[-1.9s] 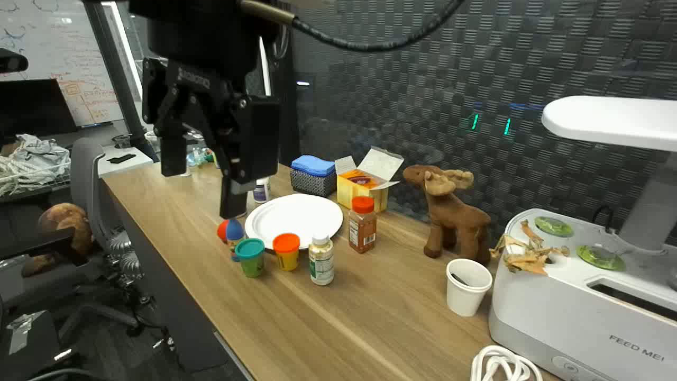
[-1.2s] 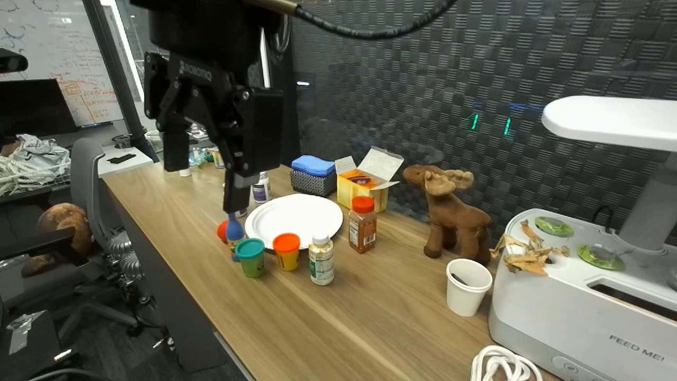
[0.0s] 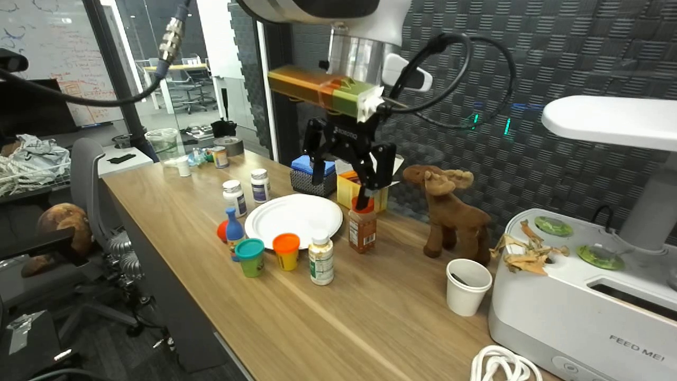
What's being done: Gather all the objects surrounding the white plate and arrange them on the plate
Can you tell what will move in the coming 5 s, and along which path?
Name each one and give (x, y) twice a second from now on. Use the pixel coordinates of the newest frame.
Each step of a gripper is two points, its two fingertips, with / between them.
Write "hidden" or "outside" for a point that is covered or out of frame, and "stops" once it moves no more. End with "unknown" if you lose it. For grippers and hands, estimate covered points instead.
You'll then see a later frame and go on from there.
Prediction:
spice jar with red lid: (362, 224) (362, 224) (362, 224) (362, 224) (362, 224) (362, 222) (356, 184) (335, 171) (317, 187) (314, 193) (312, 197)
gripper: (360, 209)/(318, 187) (365, 194)/(327, 177) (364, 207)/(328, 194) (369, 214)/(334, 201) (379, 212)/(347, 199) (373, 214)/(356, 206) (372, 171)/(355, 164) (345, 150)/(330, 146) (326, 179)/(311, 173) (326, 180)/(311, 175) (324, 184)/(308, 180)

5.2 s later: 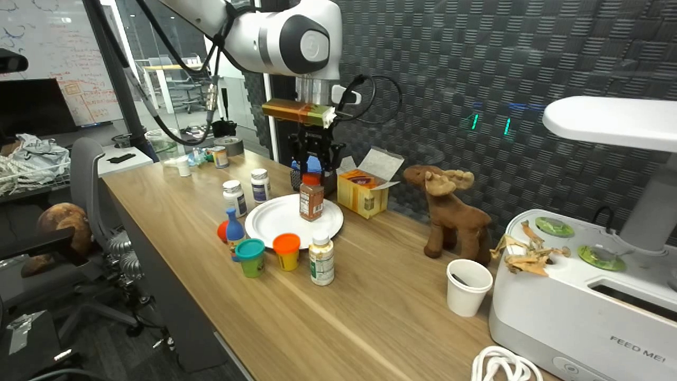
small white bottle with purple label: (260, 186) (260, 186) (260, 186) (260, 186) (260, 186) (260, 186) (260, 186) (263, 184) (270, 179) (282, 166) (286, 189)
gripper: (324, 185)/(306, 180) (327, 173)/(295, 167) (314, 155)/(282, 151) (292, 155)/(261, 151) (285, 165)/(255, 161) (280, 173)/(250, 168) (276, 175)/(245, 170) (274, 176)/(253, 174) (280, 170)/(266, 169) (292, 154)/(278, 154) (295, 178)/(280, 177)

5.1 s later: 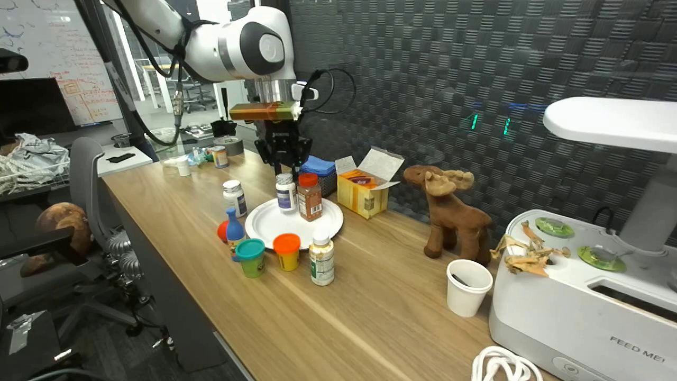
gripper: (296, 180)/(281, 180) (299, 185)/(285, 185) (300, 186)/(285, 186) (309, 175)/(278, 172) (309, 135)/(277, 134) (301, 121)/(267, 121) (297, 131)/(268, 129) (254, 145)/(237, 143) (234, 163)/(222, 160) (253, 187)/(239, 183) (247, 186)/(232, 180)

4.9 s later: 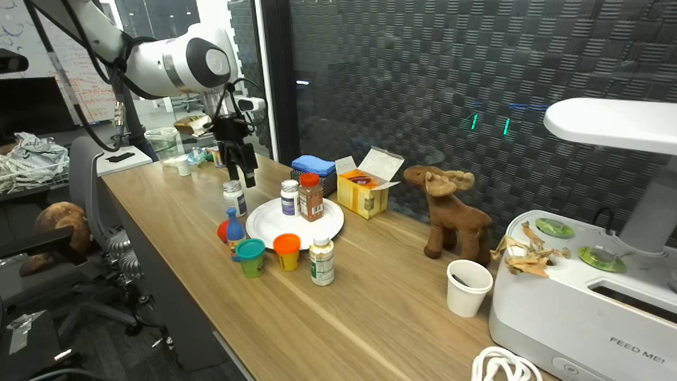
white bottle with purple label: (235, 199) (229, 199) (225, 200) (225, 199) (231, 192) (235, 195) (257, 200) (274, 202) (284, 205) (279, 204) (268, 201)
gripper: (252, 186)/(236, 181) (233, 186)/(219, 179) (227, 192)/(215, 184) (226, 197)/(221, 192) (231, 187)/(228, 182) (227, 188)/(227, 183) (255, 200)/(256, 193) (271, 200)/(273, 193) (284, 205)/(283, 196) (277, 204)/(274, 195) (266, 200)/(261, 191)

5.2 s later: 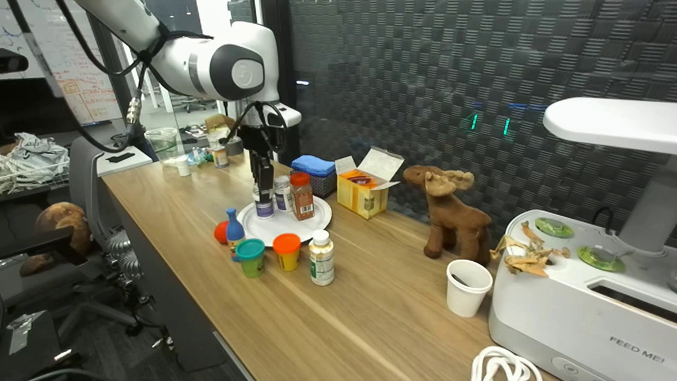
gripper: (265, 201)/(260, 193) (263, 203)/(256, 193) (254, 187)/(244, 176) (210, 179)/(215, 168) (194, 187)/(204, 175) (204, 191)/(214, 178) (267, 208)/(278, 189) (287, 227)/(302, 201) (290, 247)/(307, 219) (295, 253)/(317, 226) (309, 249)/(319, 238)

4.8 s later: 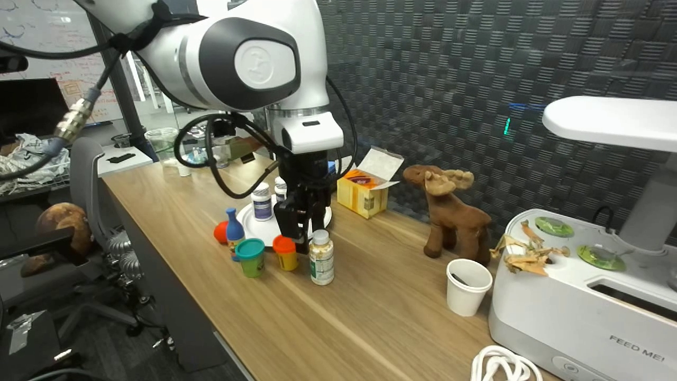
vitamin bottle with green label: (322, 258) (326, 261) (324, 234) (312, 194) (297, 180) (286, 190) (275, 189) (278, 197) (285, 197) stops
gripper: (303, 253)/(318, 235) (315, 249)/(322, 240) (314, 235)/(321, 227) (298, 172)/(305, 166) (290, 168)/(295, 164) (278, 179)/(283, 174) (267, 177)/(270, 173) (270, 185)/(273, 180) (278, 185)/(281, 180) (279, 189)/(281, 184) (279, 193)/(282, 184)

